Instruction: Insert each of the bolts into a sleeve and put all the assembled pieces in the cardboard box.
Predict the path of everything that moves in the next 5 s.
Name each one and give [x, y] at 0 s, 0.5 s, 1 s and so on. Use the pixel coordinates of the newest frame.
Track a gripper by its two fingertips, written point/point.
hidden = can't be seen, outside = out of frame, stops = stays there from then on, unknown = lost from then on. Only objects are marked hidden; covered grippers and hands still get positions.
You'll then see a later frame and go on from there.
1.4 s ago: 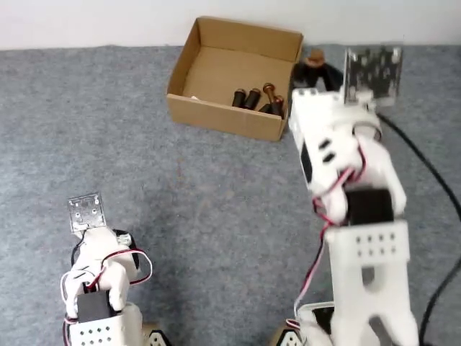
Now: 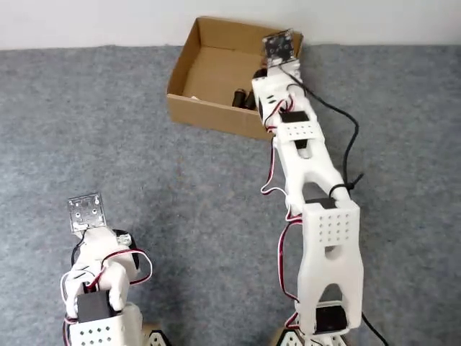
copper bolt in black sleeve: [266, 77] [264, 81] [263, 85] [262, 88] stops
copper bolt in black sleeve: [238, 102] [231, 103] [225, 103] [221, 103] stops
copper bolt in black sleeve: [251, 102] [244, 102] [237, 102] [233, 102] stops
right gripper: [261, 72]/[272, 71] [259, 80]/[274, 78] [257, 88]/[275, 85] [259, 94]/[279, 91] [268, 98]/[288, 96] [280, 102]/[303, 100] [326, 126]/[349, 129] [359, 158]/[381, 163] [345, 207]/[360, 210] [340, 211]/[347, 212] [331, 222]/[338, 223]

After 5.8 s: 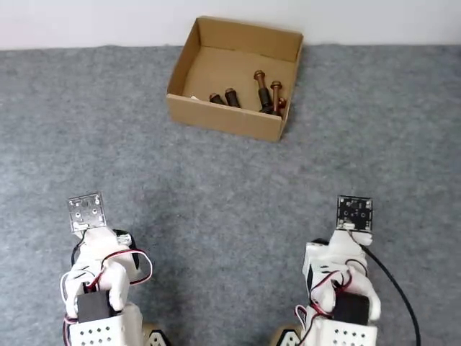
right gripper: [317, 240]/[323, 240] [316, 240]/[322, 240] [314, 246]/[321, 246] [314, 246]/[321, 246] [314, 246]/[321, 246] [314, 246]/[321, 246] [314, 250]/[320, 250] [315, 245]/[321, 245] [315, 242]/[321, 243] [315, 246]/[320, 248] [314, 251]/[320, 252]

